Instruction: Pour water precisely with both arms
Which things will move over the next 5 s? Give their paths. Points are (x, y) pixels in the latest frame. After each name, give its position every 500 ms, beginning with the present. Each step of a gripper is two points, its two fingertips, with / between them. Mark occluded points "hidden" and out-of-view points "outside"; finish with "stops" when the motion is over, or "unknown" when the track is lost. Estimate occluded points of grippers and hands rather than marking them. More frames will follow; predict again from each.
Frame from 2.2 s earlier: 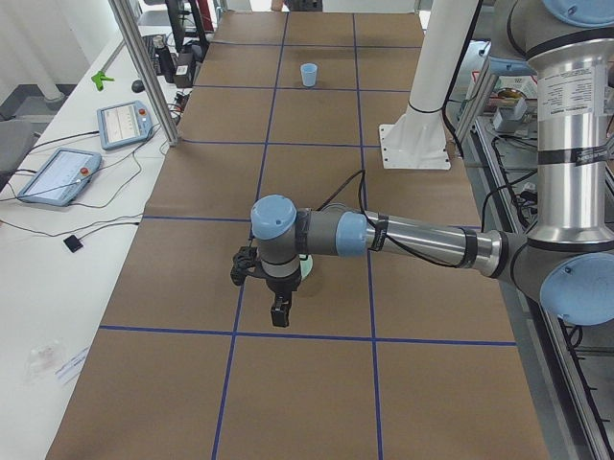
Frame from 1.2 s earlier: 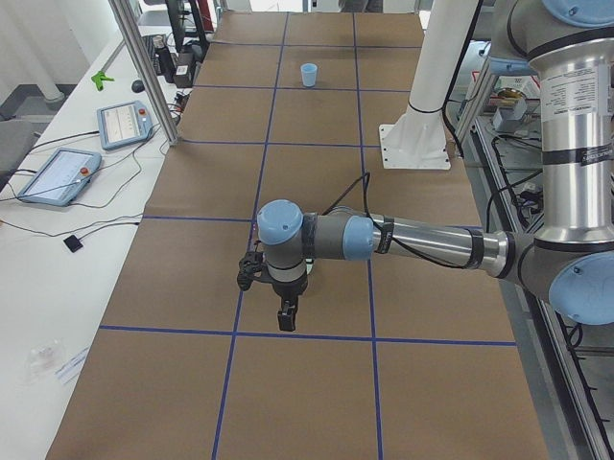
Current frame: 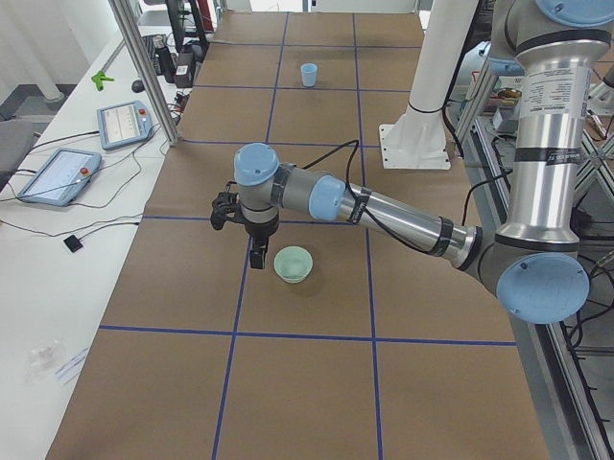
pale green bowl: (293, 264) (293, 264) (293, 264) (293, 264) (293, 264) (293, 264) (293, 264) (289, 217) (286, 169) (283, 134) (284, 135)
robot's left gripper: (261, 264)/(268, 235) (269, 275)/(270, 246) (278, 279)/(280, 252) (290, 284)/(292, 258) (294, 289)/(296, 266) (296, 283)/(296, 278) (298, 272)/(298, 271) (284, 232)/(284, 231) (271, 174)/(270, 173) (291, 144)/(291, 143) (292, 142)/(292, 141)

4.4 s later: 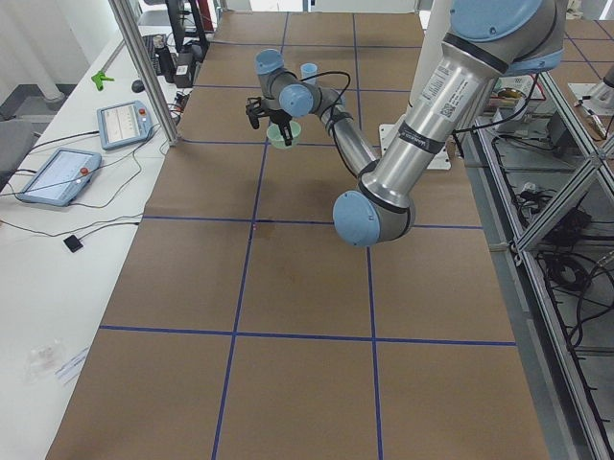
robot's left gripper: (286, 148)/(286, 148) (293, 142)/(293, 141) (291, 142)/(291, 141) (291, 146)/(291, 145) (290, 140)/(284, 127) (286, 136)/(278, 119) (286, 164)/(280, 145) (293, 182)/(287, 162) (292, 189)/(285, 168) (288, 200)/(284, 179) (288, 203)/(284, 182)
robot's right gripper: (314, 4)/outside (314, 4)/outside (314, 4)/outside (314, 4)/outside (309, 2)/outside outside (306, 1)/outside (317, 6)/outside (319, 18)/(321, 10) (324, 45)/(327, 35) (331, 60)/(334, 50)

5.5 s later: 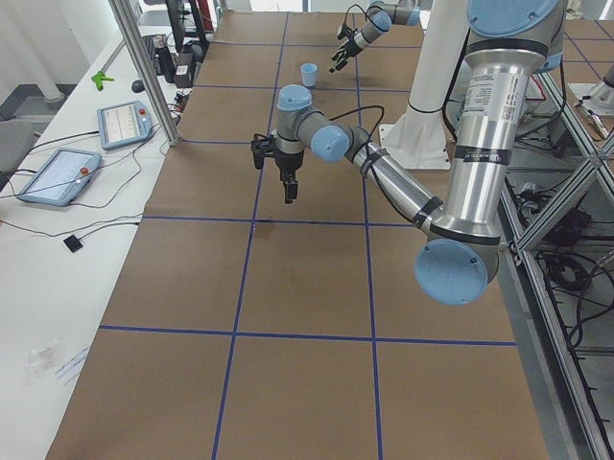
robot's right gripper: (331, 69)/(334, 58) (329, 76)/(331, 65) (326, 79)/(328, 67) (324, 79)/(326, 67) (320, 76)/(323, 64) (317, 79)/(319, 67) (314, 78)/(316, 66) (312, 76)/(314, 64) (311, 76)/(313, 63) (308, 81)/(310, 68) (307, 81)/(309, 69)

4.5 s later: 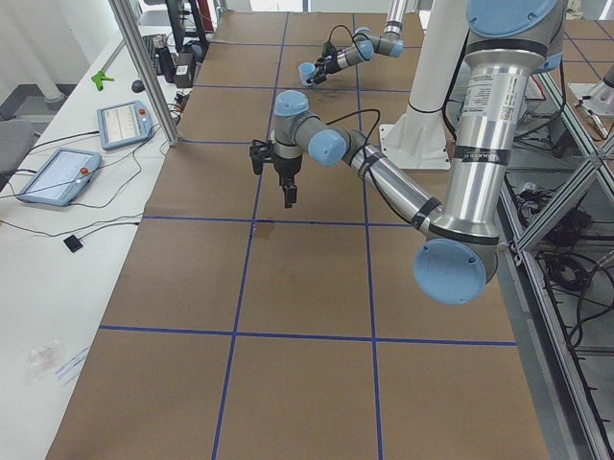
light blue cup: (307, 74) (307, 74) (306, 74) (306, 74) (299, 71) (291, 68) (285, 67) (282, 70) (285, 82) (287, 94) (289, 104)
robot's left gripper: (288, 207)/(283, 187) (288, 207)/(283, 186) (288, 206)/(283, 186) (288, 207)/(283, 186) (288, 206)/(283, 186) (288, 206)/(284, 185) (289, 205)/(284, 184) (288, 203)/(283, 183) (284, 203)/(282, 182) (276, 210)/(276, 189) (265, 222)/(268, 201)
robot's right gripper: (308, 81)/(310, 68) (307, 81)/(309, 69) (306, 81)/(308, 68) (305, 82)/(307, 70) (303, 80)/(304, 71) (295, 75)/(295, 65) (285, 74)/(283, 65) (284, 83)/(279, 73) (287, 103)/(280, 94) (291, 110)/(282, 101) (295, 115)/(285, 107)

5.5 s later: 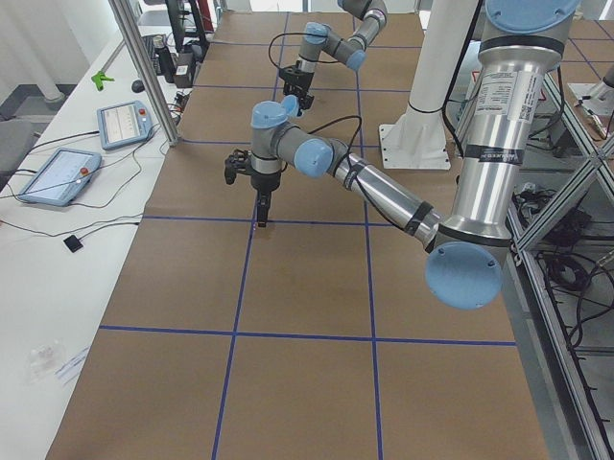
light blue cup: (290, 105) (291, 110) (291, 114) (292, 116) (293, 115) (294, 114) (293, 109) (292, 102) (291, 93) (295, 66) (300, 38)
robot's right gripper: (299, 115)/(288, 107) (305, 114)/(294, 106) (305, 118)/(294, 110) (305, 122)/(293, 114) (307, 121)/(295, 112) (309, 117)/(297, 108) (309, 116)/(297, 108) (306, 119)/(295, 110) (302, 105)/(292, 96) (287, 80)/(283, 70) (294, 46)/(295, 35)

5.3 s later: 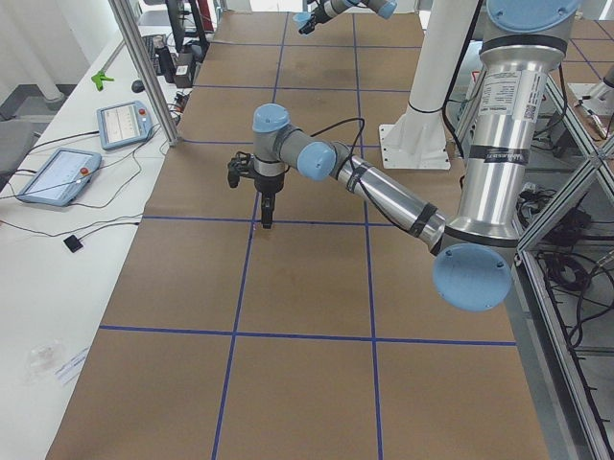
light blue cup: (302, 20) (305, 19) (311, 22) (317, 28) (320, 37) (324, 41) (327, 45) stops
robot's right gripper: (299, 33)/(304, 22) (304, 27)/(310, 19) (309, 26)/(315, 19) (311, 32)/(316, 26) (315, 40)/(319, 34) (319, 46)/(323, 40) (323, 49)/(326, 42) (325, 51)/(328, 43) stops

